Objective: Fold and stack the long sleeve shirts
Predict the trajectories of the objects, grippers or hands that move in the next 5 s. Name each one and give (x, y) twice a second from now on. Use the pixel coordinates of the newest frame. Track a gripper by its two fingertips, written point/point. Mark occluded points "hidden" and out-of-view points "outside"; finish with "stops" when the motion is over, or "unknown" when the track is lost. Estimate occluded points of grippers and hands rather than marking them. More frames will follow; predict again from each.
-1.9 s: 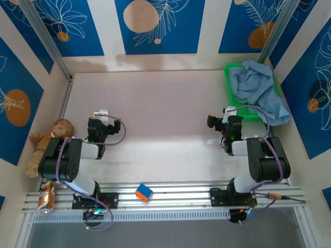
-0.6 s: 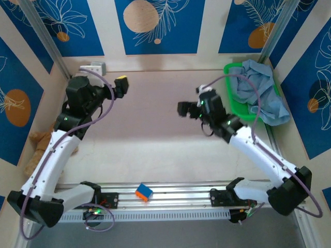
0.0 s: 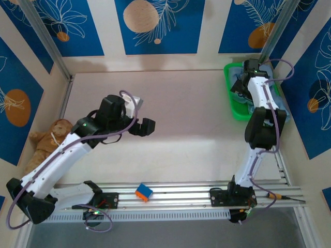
light blue long sleeve shirt: (258, 91) (258, 91) (256, 90) (235, 73) (154, 88) (133, 134) (136, 144) (138, 145) (138, 145) (138, 145) (140, 142)
robot's left gripper: (137, 118)/(154, 124) (123, 120)/(141, 123) (114, 120)/(130, 119) (110, 110)/(125, 106) (88, 74)/(105, 71) (84, 120)/(102, 113) (90, 137)/(107, 128) (86, 146)/(98, 133) (84, 150)/(95, 137) (82, 154)/(92, 141) (91, 145)/(91, 145)
robot's right gripper: (238, 92)/(254, 100) (246, 93)/(259, 99) (249, 95)/(250, 95) (221, 17)/(221, 17) (171, 1)/(171, 1) (176, 107)/(176, 107) (200, 140)/(214, 143) (168, 110)/(180, 108) (159, 110)/(170, 107) (150, 108)/(160, 105) (155, 108)/(155, 108)

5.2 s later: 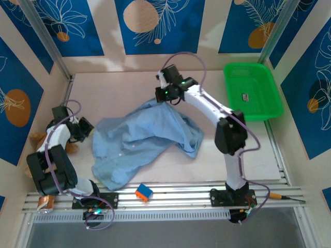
light blue long sleeve shirt: (141, 140) (156, 121) (172, 106) (167, 122) (167, 127) (167, 127) (168, 126) (168, 126) (168, 126) (168, 125) (168, 113)
robot's left gripper: (93, 129)/(93, 129) (80, 92)/(81, 92) (75, 64)/(76, 60) (130, 106)/(138, 98) (144, 107)/(155, 103) (159, 106)/(162, 106) (149, 86)/(149, 86) (156, 86)/(165, 84) (158, 100)/(170, 98) (162, 109)/(169, 108) (154, 80)/(154, 80)
robot's right gripper: (158, 97)/(159, 96) (183, 61)/(183, 61) (177, 40)/(177, 40) (193, 116)/(193, 116) (198, 127)/(198, 127) (197, 128)/(198, 128) (193, 115)/(194, 115) (194, 115)/(195, 115) (193, 125)/(194, 125) (192, 127)/(192, 127) (197, 99)/(197, 99)

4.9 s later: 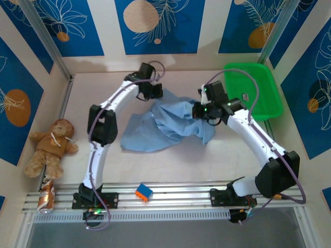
light blue long sleeve shirt: (168, 123) (168, 74) (159, 129) (160, 131) (159, 130) (157, 127) (161, 111) (162, 105) (162, 105) (163, 105) (164, 107)
robot's left gripper: (161, 96)/(161, 96) (122, 36)/(122, 36) (108, 143)/(121, 134) (101, 129)/(118, 122) (105, 136)/(120, 128) (108, 131)/(110, 130) (111, 99)/(120, 94) (101, 105)/(115, 96) (97, 119)/(110, 109) (94, 125)/(106, 113) (99, 125)/(109, 115)
robot's right gripper: (194, 112)/(195, 112) (198, 53)/(199, 53) (179, 156)/(186, 154) (196, 142)/(208, 145) (203, 150)/(213, 155) (206, 145)/(206, 145) (202, 124)/(209, 128) (146, 125)/(156, 121) (133, 132)/(140, 124) (139, 129)/(139, 129) (144, 120)/(144, 120)

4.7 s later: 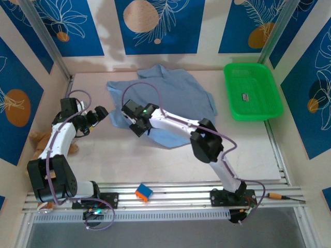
light blue long sleeve shirt: (163, 105) (165, 109) (166, 112) (166, 114) (167, 116) (167, 116) (167, 116) (165, 118) (161, 123) (158, 126) (157, 128)
robot's left gripper: (94, 126)/(106, 114) (102, 125)/(111, 115) (109, 118)/(118, 110) (109, 119)/(118, 113) (120, 98)/(133, 95) (129, 108)/(140, 107) (130, 111)/(139, 111) (134, 112)/(134, 112) (126, 118)/(126, 118) (123, 125)/(124, 124) (124, 124)/(124, 123)
robot's right gripper: (140, 127)/(141, 127) (153, 129)/(153, 128) (181, 152)/(182, 152) (185, 147)/(196, 145) (191, 132)/(207, 131) (187, 134)/(201, 133) (185, 133)/(198, 132) (183, 127)/(196, 126) (187, 125)/(198, 127) (186, 123)/(197, 125) (186, 122)/(197, 125)

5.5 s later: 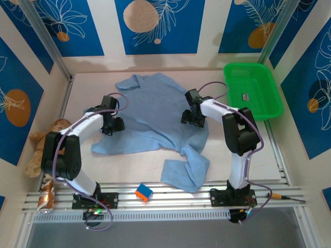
light blue long sleeve shirt: (157, 128) (157, 128) (156, 127) (157, 127) (158, 129) (161, 131) (161, 132) (161, 132) (163, 131) (165, 130) (165, 129)
robot's left gripper: (114, 130)/(121, 128) (113, 125)/(120, 124) (117, 126)/(117, 126) (112, 124)/(112, 124) (121, 149)/(121, 149) (119, 171)/(122, 170) (110, 140)/(125, 136) (118, 133)/(129, 130) (125, 136)/(127, 135) (112, 151)/(113, 150) (106, 144)/(117, 137)
robot's right gripper: (185, 122)/(196, 124) (185, 123)/(196, 125) (183, 122)/(194, 124) (186, 122)/(197, 124) (192, 121)/(202, 124) (197, 119)/(207, 123) (197, 113)/(209, 117) (191, 121)/(202, 123) (193, 120)/(203, 123) (197, 118)/(207, 122) (197, 116)/(209, 119)

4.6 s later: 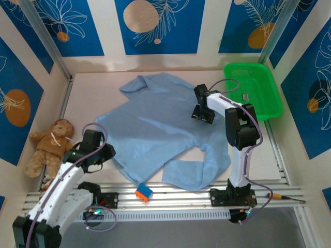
light blue long sleeve shirt: (165, 130) (165, 128) (166, 126) (164, 122) (160, 118) (160, 118) (160, 118) (160, 118) (160, 119) (158, 117) (156, 115)
robot's left gripper: (108, 154)/(112, 152) (112, 139)/(123, 133) (120, 131)/(129, 126) (111, 110)/(120, 107) (99, 107)/(114, 101) (108, 142)/(122, 133) (106, 156)/(120, 147) (111, 158)/(121, 151) (117, 153)/(117, 152) (109, 152)/(109, 152) (106, 149)/(107, 148)
robot's right gripper: (198, 118)/(208, 122) (196, 112)/(208, 115) (193, 119)/(204, 122) (189, 114)/(199, 118) (189, 111)/(200, 115) (213, 132)/(224, 137) (209, 140)/(219, 144) (209, 146)/(217, 148) (211, 147)/(212, 147) (214, 140)/(214, 140) (211, 117)/(212, 117)

